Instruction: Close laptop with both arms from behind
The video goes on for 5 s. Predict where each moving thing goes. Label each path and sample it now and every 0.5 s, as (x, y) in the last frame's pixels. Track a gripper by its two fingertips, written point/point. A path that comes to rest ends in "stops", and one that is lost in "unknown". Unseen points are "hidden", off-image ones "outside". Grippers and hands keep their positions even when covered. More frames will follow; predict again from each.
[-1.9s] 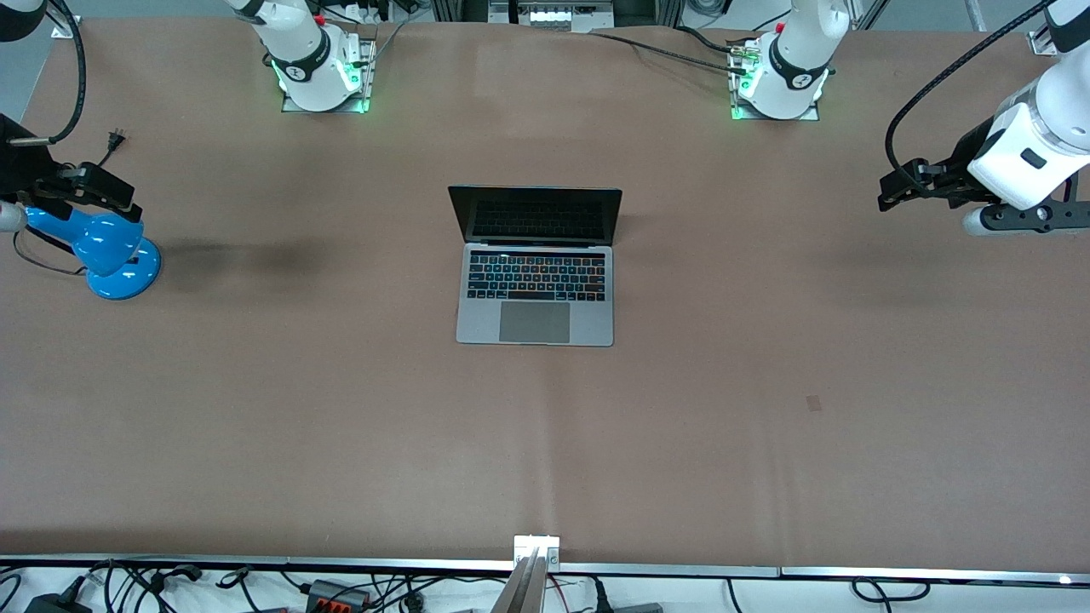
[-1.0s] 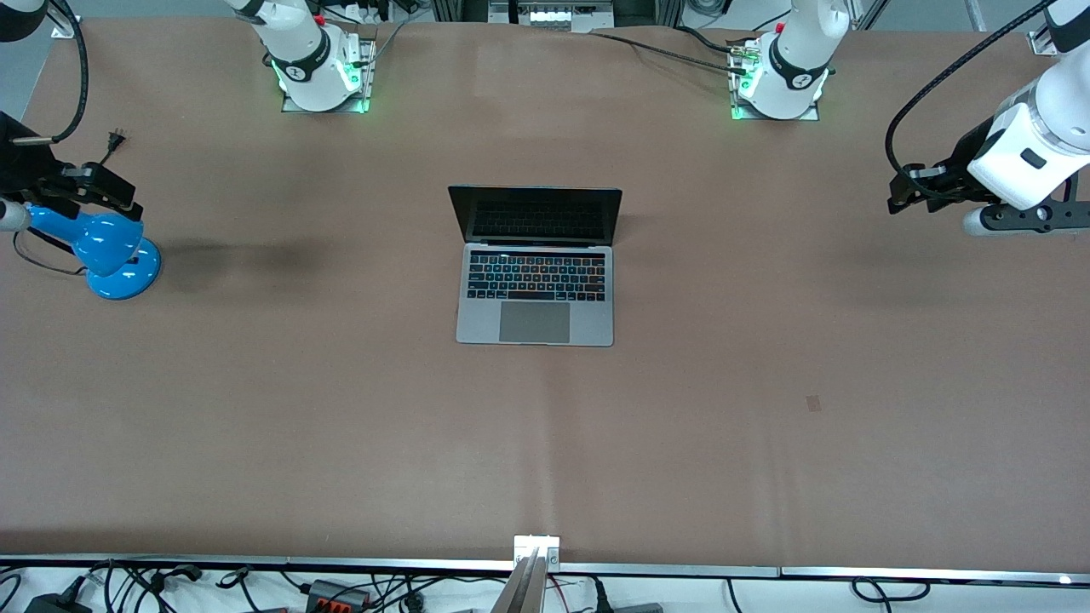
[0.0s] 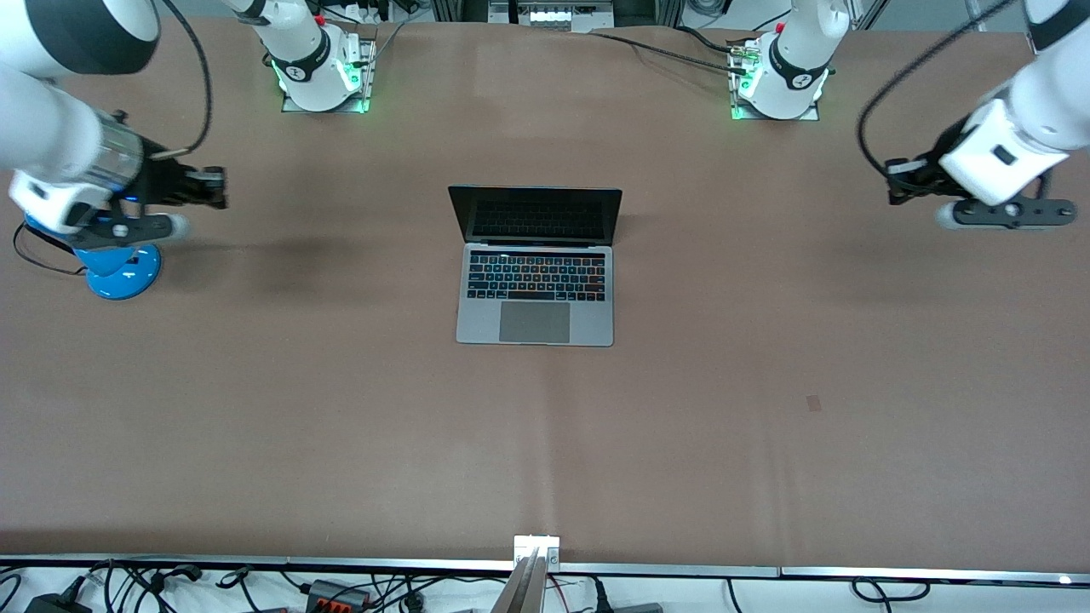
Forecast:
silver laptop: (535, 266) (535, 266) (535, 266) (535, 266) (535, 266) (535, 269) (535, 281) (535, 292) stops
robot's left gripper: (891, 199)/(891, 199) (762, 169)/(763, 169) (655, 161)/(656, 161) (619, 160)/(619, 160) (598, 180)/(598, 180) (592, 191)/(592, 191) (596, 216)/(596, 216) (595, 240)/(596, 240) (600, 263)/(601, 263) (600, 276)/(601, 276) (601, 293)/(601, 293)
robot's right gripper: (222, 203)/(223, 203) (328, 172)/(328, 172) (404, 155)/(405, 154) (455, 151)/(455, 151) (466, 168)/(467, 168) (472, 182)/(472, 182) (479, 205)/(480, 205) (472, 226)/(472, 226) (474, 254)/(474, 254) (469, 279)/(470, 278) (468, 295)/(469, 295)

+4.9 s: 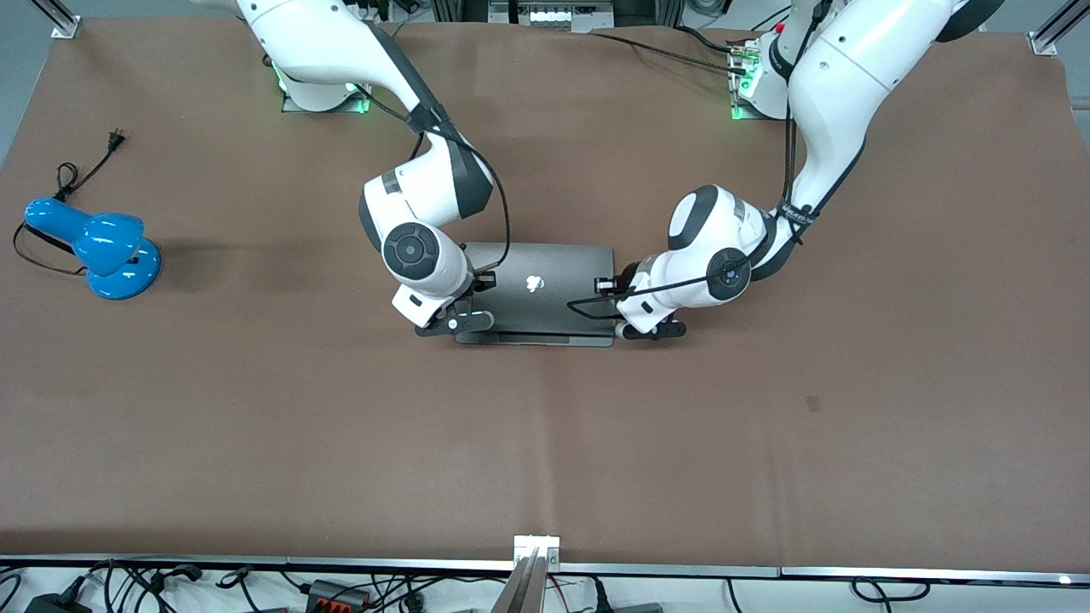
robot's left gripper: (601, 288)/(601, 288) (599, 297)/(600, 297) (601, 302)/(601, 302) (641, 285)/(641, 285) (757, 260)/(757, 260) (858, 243)/(859, 243) (863, 236)/(865, 236) (864, 225)/(865, 225) (869, 222)/(895, 221) (867, 224)/(929, 221) (868, 218)/(931, 214)
robot's right gripper: (468, 291)/(468, 291) (468, 298)/(469, 298) (471, 302)/(472, 302) (455, 315)/(455, 315) (383, 300)/(390, 300) (279, 300)/(329, 307) (233, 306)/(294, 316) (114, 304)/(175, 315) (50, 295)/(118, 299) (61, 261)/(129, 263) (71, 237)/(138, 239)

